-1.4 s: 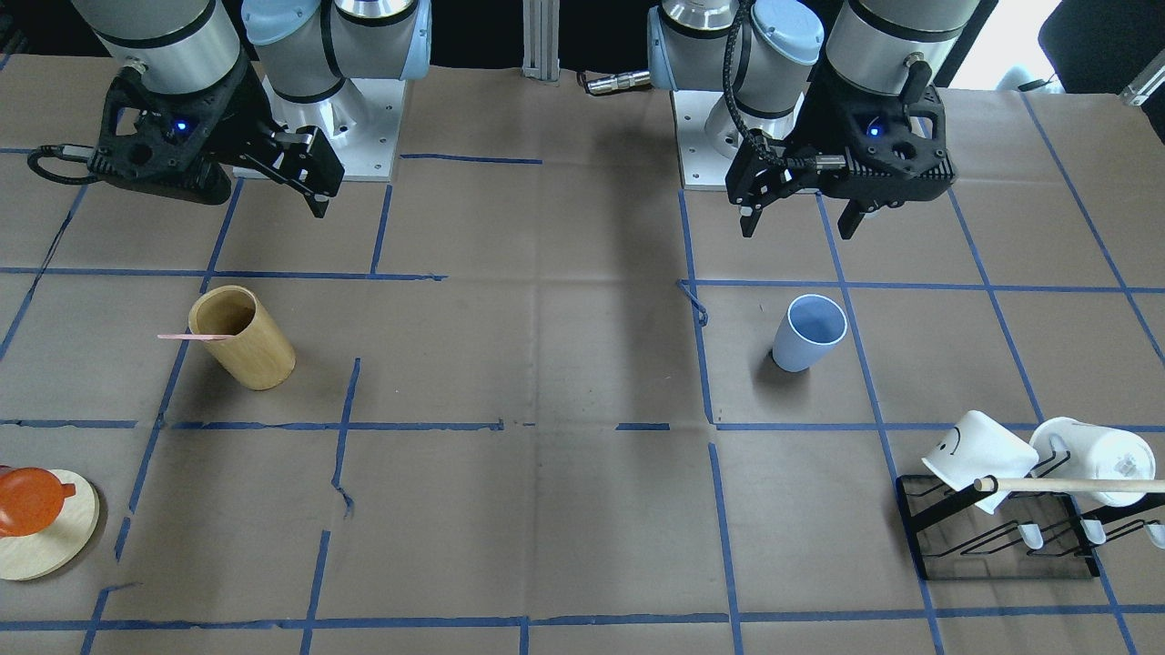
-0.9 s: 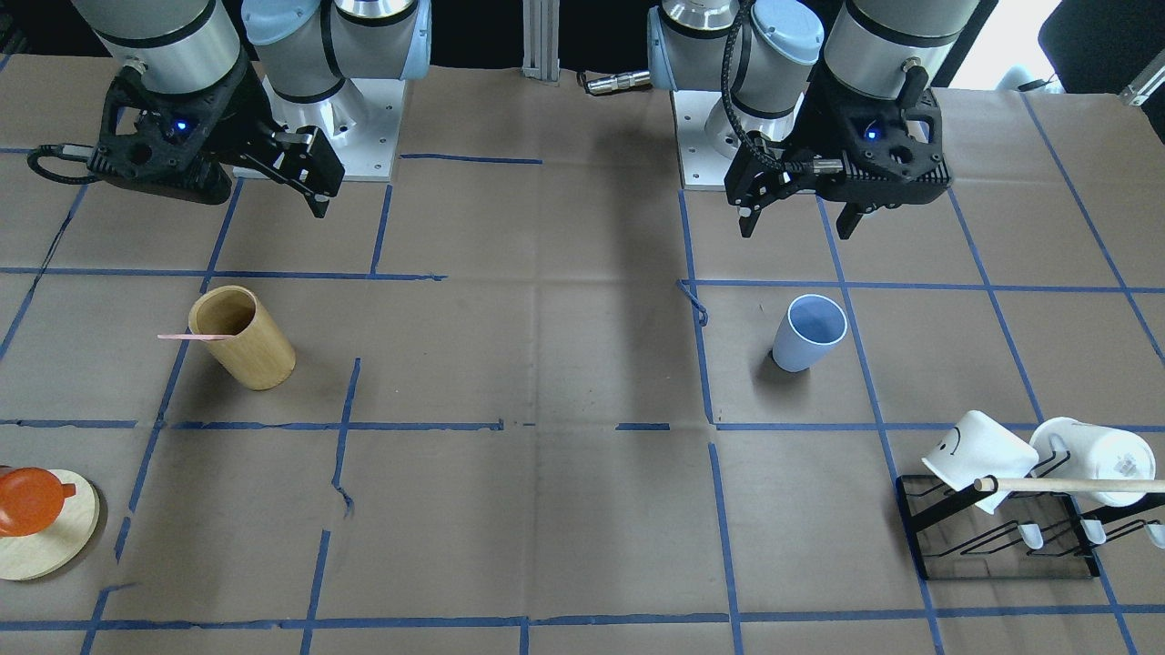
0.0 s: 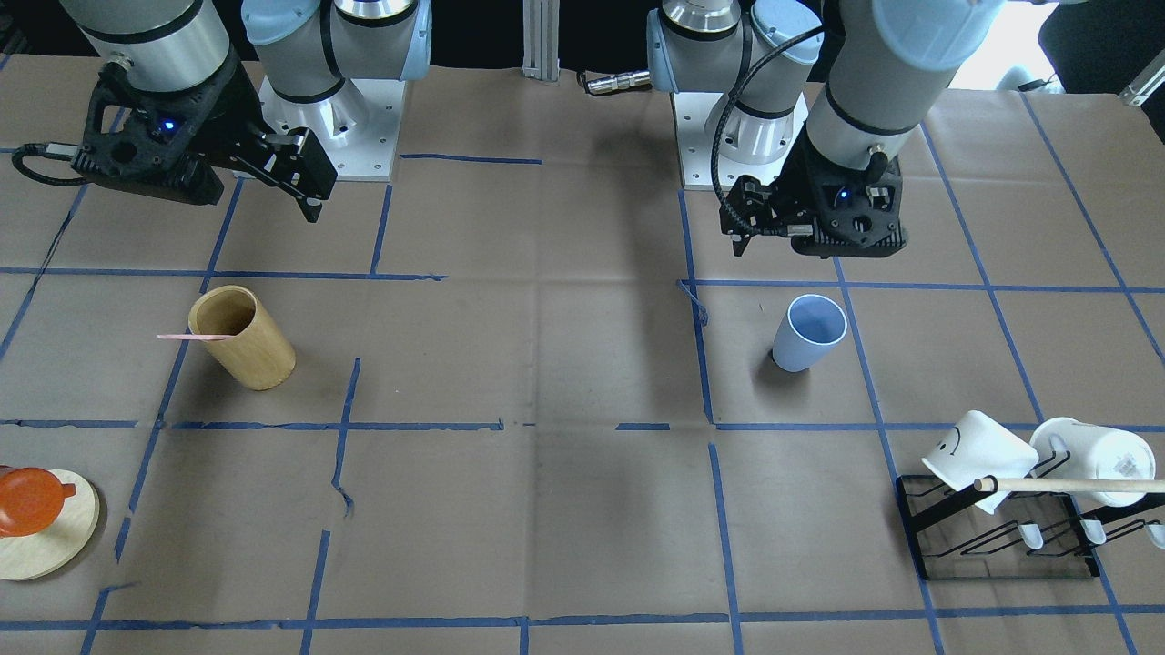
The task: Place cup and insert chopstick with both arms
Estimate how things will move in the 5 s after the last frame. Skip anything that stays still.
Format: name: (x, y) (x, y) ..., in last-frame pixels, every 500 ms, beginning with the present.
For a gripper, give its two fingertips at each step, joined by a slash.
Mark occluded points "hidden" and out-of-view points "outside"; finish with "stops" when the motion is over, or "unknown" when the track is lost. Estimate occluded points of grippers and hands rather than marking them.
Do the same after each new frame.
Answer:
light blue cup: (808, 333) (808, 333) (776, 355) (742, 379) (708, 402) (605, 415) (574, 414) (562, 410) (551, 407) stops
pink chopstick: (197, 337) (197, 337) (197, 337) (197, 337) (197, 337) (197, 337) (199, 300) (203, 255) (206, 210) hidden hidden
robot's left gripper: (817, 276)/(745, 272) (812, 311)/(749, 305) (793, 324)/(756, 321) (774, 327)/(771, 327) (708, 374)/(705, 373) (561, 406)/(558, 406) (528, 399)/(524, 399) (537, 396)/(504, 397) (639, 369)/(561, 371) (787, 282)/(702, 284) (827, 229)/(739, 231)
robot's right gripper: (295, 224)/(203, 210) (184, 259)/(88, 248) (179, 322)/(94, 309) (229, 345)/(154, 335) (220, 351)/(181, 345) (203, 349)/(196, 348) (178, 342)/(172, 341) (137, 278)/(131, 277) (152, 210)/(144, 210) (261, 263)/(253, 263) (434, 362)/(426, 361)

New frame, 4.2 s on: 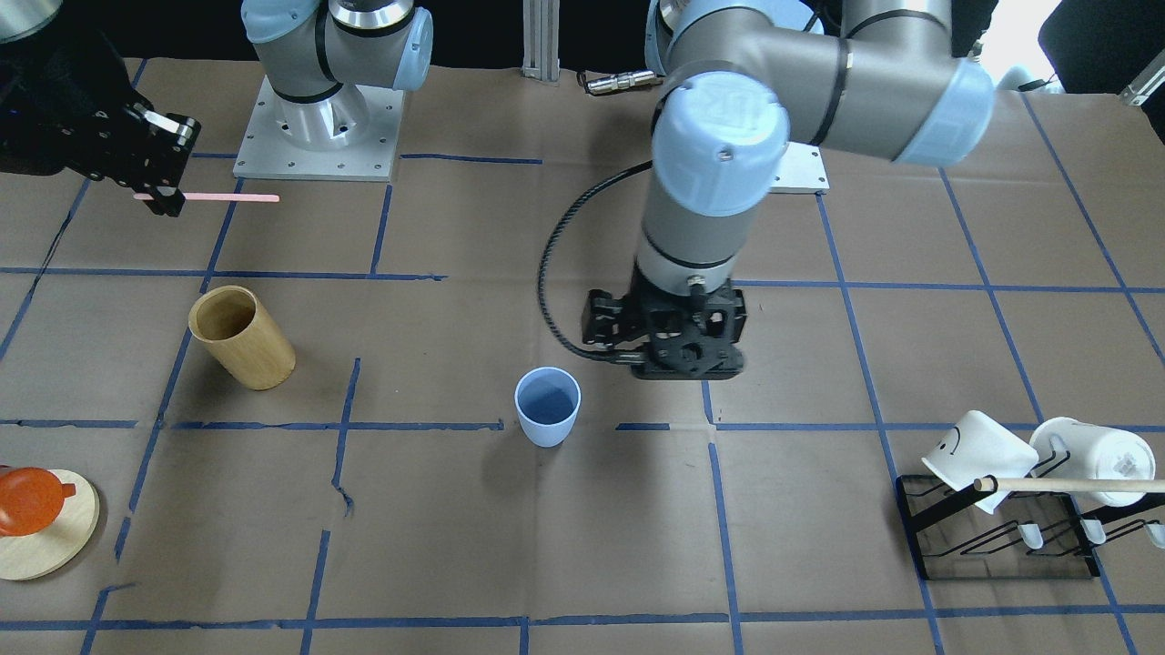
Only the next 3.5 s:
pink chopstick: (207, 196) hidden hidden hidden hidden hidden hidden (550, 420)
robot's left gripper: (688, 351)/(607, 352) (810, 250)/(723, 251) (828, 232)/(740, 235) (827, 239)/(740, 241) stops
robot's right gripper: (177, 215)/(169, 214) (312, 294)/(304, 293) (477, 390)/(470, 389) (528, 436)/(521, 435) (539, 443)/(532, 443) (564, 444)/(516, 440) (499, 357)/(402, 345) (365, 242)/(268, 224)

